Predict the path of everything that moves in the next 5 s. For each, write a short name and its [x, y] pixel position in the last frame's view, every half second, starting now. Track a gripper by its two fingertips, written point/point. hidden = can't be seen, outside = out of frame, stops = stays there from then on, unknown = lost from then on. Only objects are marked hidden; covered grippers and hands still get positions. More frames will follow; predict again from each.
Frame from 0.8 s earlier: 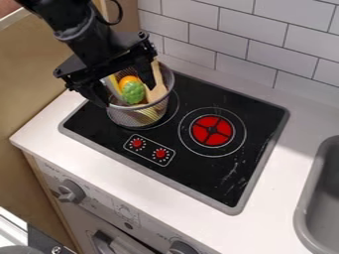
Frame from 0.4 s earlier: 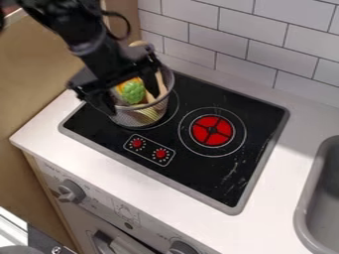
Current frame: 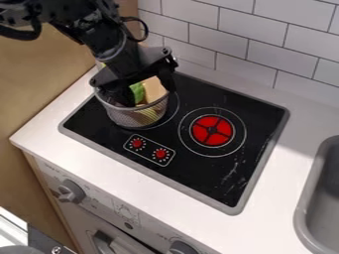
toy bread loaf: [151, 81] [151, 81] [151, 81] [151, 81] [149, 81] [144, 82] [140, 85] [141, 87] [146, 89] [159, 92] [173, 95]
metal mesh basket: [135, 94] [135, 94] [135, 94] [135, 94] [132, 94] [126, 94] [125, 97] [128, 100] [131, 102] [135, 102] [139, 102]
orange toy carrot with green top: [131, 91] [131, 91] [131, 91] [131, 91] [129, 90] [123, 90] [122, 94] [125, 97] [130, 99] [136, 99] [143, 99]
toy knife with yellow handle: [112, 84] [112, 84] [111, 83] [111, 83] [110, 82] [107, 81] [107, 82] [109, 86] [113, 88] [119, 87] [125, 87]
yellow toy corn: [145, 112] [145, 112] [145, 112] [145, 112] [140, 112] [130, 112] [128, 116] [132, 121] [136, 124] [139, 124] [142, 124]
black robot gripper: [130, 107]/[172, 91] [129, 92]/[170, 81] [126, 76]/[166, 71] [121, 72]/[160, 69] [119, 72]/[156, 70] [122, 75]/[154, 74] [123, 78]/[149, 75] [123, 80]/[150, 75] [128, 83]/[156, 76] [139, 87]/[168, 78] [150, 91]/[180, 81]

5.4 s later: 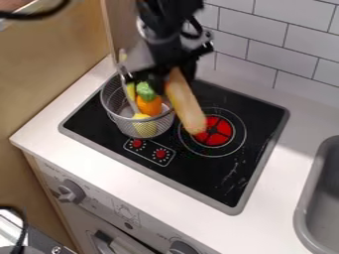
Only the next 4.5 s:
toy bread loaf: [183, 98] [213, 131] [231, 152] [222, 162] [206, 177] [180, 196] [169, 207] stops
black robot gripper: [159, 94]/[190, 83] [187, 124]/[217, 110] [206, 144]/[236, 130] [200, 147]/[242, 130] [188, 150]/[247, 127] [145, 131]/[198, 113] [114, 117]/[170, 104] [87, 110]/[143, 100] [56, 102]/[110, 96] [26, 94]/[77, 91]

